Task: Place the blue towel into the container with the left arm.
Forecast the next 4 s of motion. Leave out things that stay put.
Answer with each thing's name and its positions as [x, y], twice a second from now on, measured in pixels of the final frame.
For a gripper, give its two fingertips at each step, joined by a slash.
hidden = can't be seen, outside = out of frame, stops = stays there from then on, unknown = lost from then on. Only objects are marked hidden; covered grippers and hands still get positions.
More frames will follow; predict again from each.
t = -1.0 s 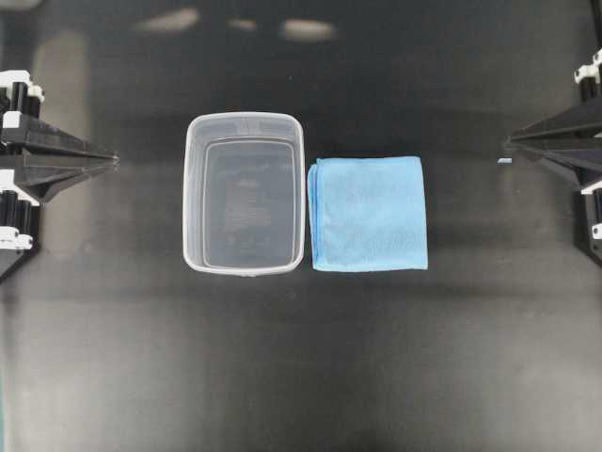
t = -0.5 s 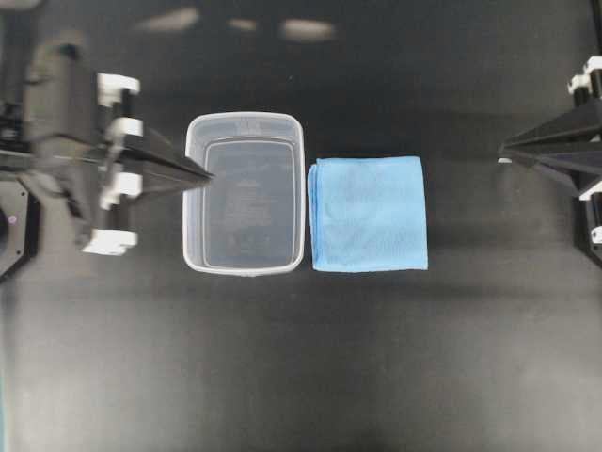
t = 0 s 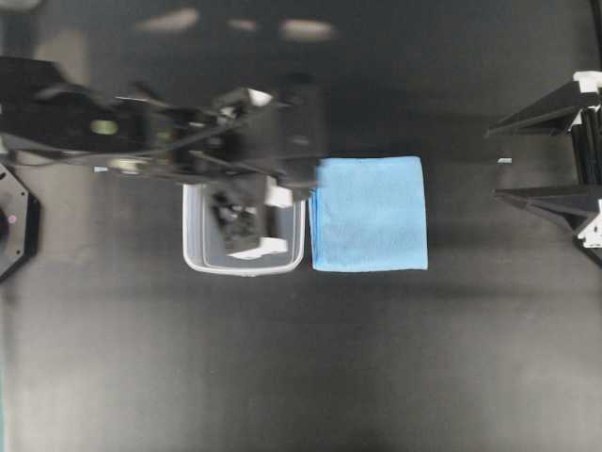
blue towel: [368, 215] [368, 215] [375, 217] [375, 218] [330, 209] [286, 200] [261, 196] [255, 202] [253, 204]
left gripper: [292, 169]/[290, 199] [374, 174]/[374, 227] [375, 194]/[375, 222] [367, 208]/[367, 215] [316, 195]/[316, 202] [265, 181]/[265, 189] [244, 173]/[244, 188] [250, 152]/[252, 210] [227, 127]/[227, 197]
right gripper: [485, 133]/[494, 193] [497, 127]/[507, 187] [503, 127]/[512, 186] [509, 127]/[517, 186] [513, 126]/[522, 186] [517, 126]/[526, 186] stops

